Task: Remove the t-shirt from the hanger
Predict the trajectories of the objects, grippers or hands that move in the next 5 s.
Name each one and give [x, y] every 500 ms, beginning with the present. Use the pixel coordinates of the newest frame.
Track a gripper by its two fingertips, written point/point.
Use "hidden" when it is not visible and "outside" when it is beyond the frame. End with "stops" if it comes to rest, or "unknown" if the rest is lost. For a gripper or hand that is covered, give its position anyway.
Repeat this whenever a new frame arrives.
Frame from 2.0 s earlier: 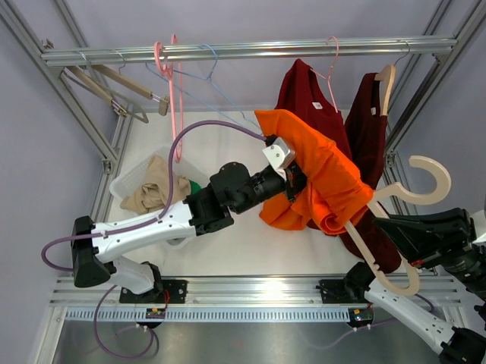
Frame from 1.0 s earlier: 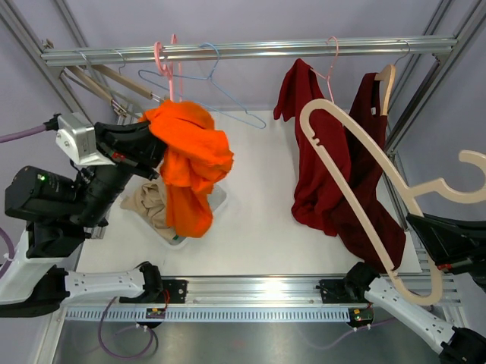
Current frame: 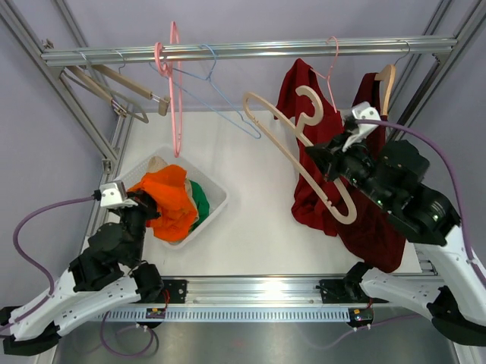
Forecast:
beige plastic hanger: [302, 151] [289, 120] [256, 103] [241, 97] [240, 97] [243, 99] [238, 99] stops
red t-shirt: [317, 150] [317, 150] [317, 150] [317, 150] [317, 150] [317, 150] [317, 150] [316, 149] [314, 143] [310, 166] [303, 163]
pink wire hanger: [324, 95] [324, 95] [324, 95] [324, 95] [324, 95] [324, 95] [325, 95] [326, 95] [325, 97] [319, 128] [314, 130]
robot's left gripper: [149, 184]/[150, 184] [155, 194]/[155, 194] [154, 189]/[164, 183] [139, 194]/[161, 178] [135, 192]/[160, 182] [149, 192]/[174, 199] [168, 211]/[187, 230] [178, 215]/[195, 235] [180, 215]/[196, 235] [195, 205]/[209, 222] [257, 225]/[272, 255]
robot's right gripper: [309, 146]/[309, 146] [291, 112]/[291, 112] [255, 89]/[255, 89] [242, 89]/[242, 89] [240, 92]/[245, 90] [275, 102]/[294, 96] [321, 89]/[339, 89] [327, 92]/[327, 92] [328, 81]/[328, 81] [320, 131]/[320, 131] [317, 134]/[317, 134]

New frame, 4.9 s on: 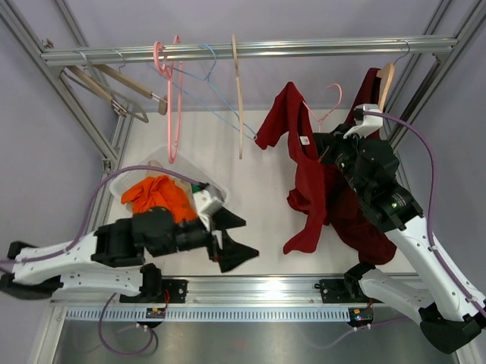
red t-shirt: [302, 164] [308, 161] [314, 164] [305, 185] [304, 161] [322, 180] [327, 194] [326, 200] [310, 216] [169, 196] [154, 174]
pink wire hanger: [313, 130] [325, 127] [329, 127] [308, 127] [331, 136] [366, 187] [375, 212] [378, 222] [410, 246] [382, 232] [343, 209]
robot's left gripper: [246, 222]/[259, 250] [292, 222]/[315, 250] [321, 236]/[321, 236] [314, 288]/[314, 289] [286, 296]/[287, 297] [293, 213]/[293, 214] [325, 178]/[335, 192] [326, 187]/[326, 187] [255, 197]/[256, 198] [139, 150]/[139, 151] [94, 101]/[95, 102]
robot's right gripper: [316, 134]/[316, 134] [326, 134]/[326, 134] [328, 134]/[328, 134] [304, 116]/[304, 116] [328, 123]/[328, 123] [368, 193]/[368, 193] [377, 224]/[377, 224] [383, 229]/[383, 229] [424, 260]/[424, 260] [394, 240]/[394, 240] [353, 214]/[353, 214]

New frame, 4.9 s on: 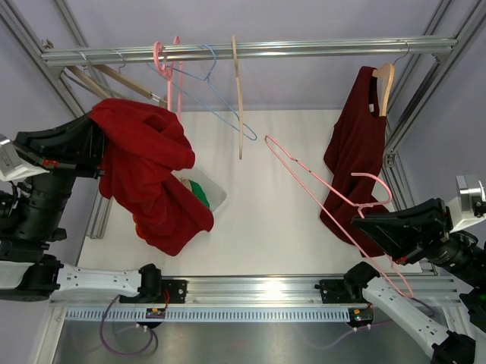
red t-shirt: [152, 171] [168, 196] [178, 209] [179, 210] [175, 204] stops
pink wire hanger: [344, 209] [333, 209] [325, 191] [311, 152] [291, 117] [280, 103] [274, 99] [258, 101] [268, 101] stops
robot's left gripper: [103, 108]/[104, 108] [144, 145]/[145, 145] [162, 198]/[163, 198] [165, 204]/[165, 204] [150, 186]/[151, 185] [129, 191]/[145, 171] [110, 184]/[130, 168] [132, 176]/[154, 174] [177, 188]/[192, 209] [173, 192]/[191, 213] [175, 193]/[192, 214]
robot's right gripper: [354, 215]/[354, 215] [344, 214]/[344, 214] [331, 190]/[331, 190] [301, 136]/[301, 136] [287, 93]/[287, 93] [272, 85]/[272, 85] [269, 86]/[269, 86] [269, 95]/[285, 97] [351, 92]/[356, 93] [314, 127]/[314, 127] [346, 95]/[364, 98]

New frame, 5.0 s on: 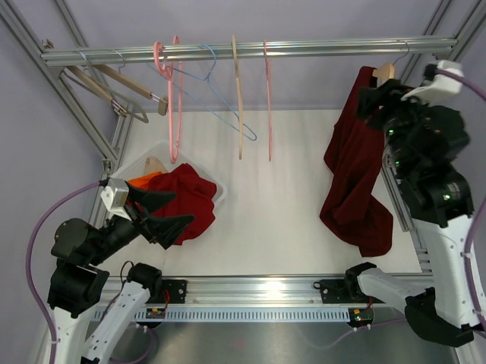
maroon t-shirt: [357, 165] [357, 165] [355, 165] [346, 164] [323, 144] [325, 150] [320, 163] [326, 162] [323, 161] [312, 163] [308, 186]
wooden hanger with metal hook: [380, 102] [380, 102] [375, 101] [342, 100] [330, 94] [336, 104] [337, 125] [347, 133] [344, 125] [355, 138] [385, 175]
robot's left gripper: [176, 193]/[193, 214] [192, 204]/[203, 231] [198, 208]/[208, 234] [199, 205]/[211, 230] [201, 203]/[213, 227] [216, 202]/[225, 225] [280, 232]/[293, 262] [315, 222]/[336, 242] [328, 270]/[328, 270] [315, 279]/[315, 279] [302, 239]/[303, 240]
robot's right gripper: [358, 89]/[378, 92] [383, 95]/[405, 101] [379, 94]/[379, 94] [350, 95]/[351, 95] [333, 91]/[335, 91] [341, 106]/[342, 106] [342, 131]/[343, 131] [356, 146]/[357, 146] [353, 132]/[354, 133] [360, 109]/[361, 109] [414, 164]/[415, 163]

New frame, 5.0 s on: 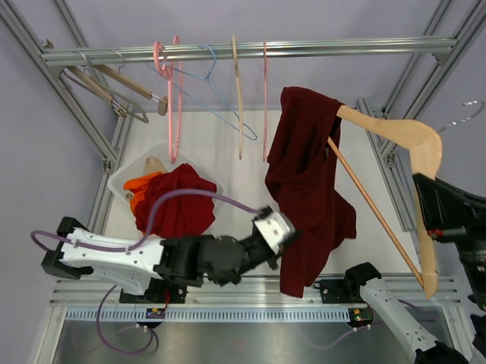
maroon t-shirt: [308, 186] [304, 192] [305, 184] [226, 180] [176, 201] [161, 221] [169, 224] [173, 224] [162, 208] [123, 157] [127, 142]
wooden hanger with metal hook: [386, 176] [411, 205] [426, 227] [415, 211] [364, 157] [321, 113] [315, 106] stops
robot's left gripper: [301, 229]/[301, 230] [301, 147]/[326, 167] [319, 153]/[320, 154] [235, 117]/[236, 119] [154, 165]/[154, 167] [180, 192]/[181, 194] [168, 192]/[169, 193] [173, 190]/[174, 191] [174, 182]/[174, 183] [112, 108]/[113, 109] [109, 82]/[111, 83]
robot's right gripper: [420, 169]/[421, 169] [450, 216]/[451, 215] [478, 238]/[478, 236] [459, 225]/[460, 225] [358, 125]/[359, 125] [319, 85]/[321, 85] [315, 85]/[317, 85] [312, 92]/[314, 92] [308, 99]/[326, 100] [324, 113]/[346, 114] [319, 126]/[338, 125]

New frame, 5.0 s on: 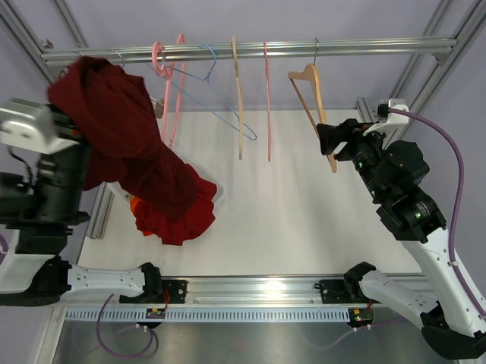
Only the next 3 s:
red t-shirt: [175, 203] [177, 204] [180, 203] [182, 200] stops
maroon t-shirt: [125, 140] [156, 175] [165, 189] [161, 179] [168, 180] [171, 185] [170, 186]
robot's left gripper: [98, 75]/[100, 75] [145, 163]/[147, 163] [143, 186]/[144, 185] [152, 171]/[153, 171] [138, 188]/[156, 169] [116, 183]/[138, 165] [131, 174]/[160, 178]
robot's right gripper: [320, 125]/[340, 124] [312, 142]/[330, 140] [313, 153]/[329, 150] [315, 162]/[330, 158] [317, 165]/[332, 161] [320, 160]/[336, 156] [366, 164]/[390, 160]

